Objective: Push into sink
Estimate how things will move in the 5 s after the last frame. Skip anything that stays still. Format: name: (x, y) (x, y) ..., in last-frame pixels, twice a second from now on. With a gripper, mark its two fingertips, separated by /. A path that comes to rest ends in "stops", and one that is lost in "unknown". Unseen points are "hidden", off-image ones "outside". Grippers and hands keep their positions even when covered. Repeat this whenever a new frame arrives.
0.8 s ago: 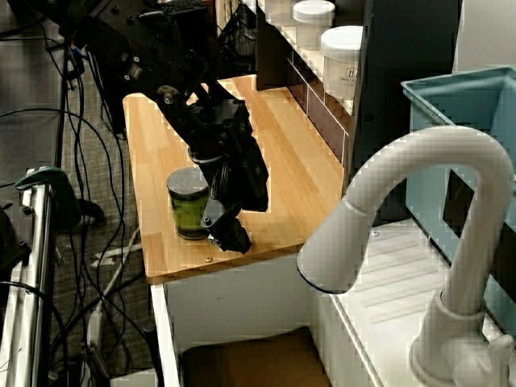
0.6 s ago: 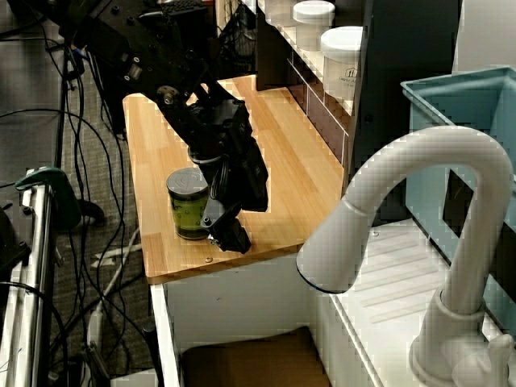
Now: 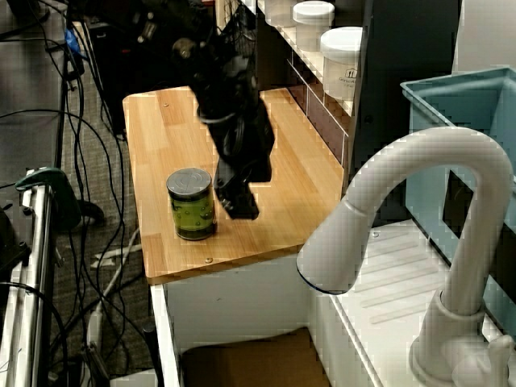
green can: (192, 204) (192, 204) (192, 204) (192, 204) (192, 204) (192, 204) (192, 204) (208, 216) (225, 229) hidden hidden
black robot gripper: (244, 217)/(252, 214) (227, 155)/(235, 152) (199, 111)/(207, 109) (165, 103)/(173, 101) (144, 114)/(151, 112) (152, 143)/(159, 141) (173, 170)/(181, 168) (186, 196)/(193, 193) (212, 238)/(220, 235) (232, 285)/(240, 282) (217, 277)/(225, 273)

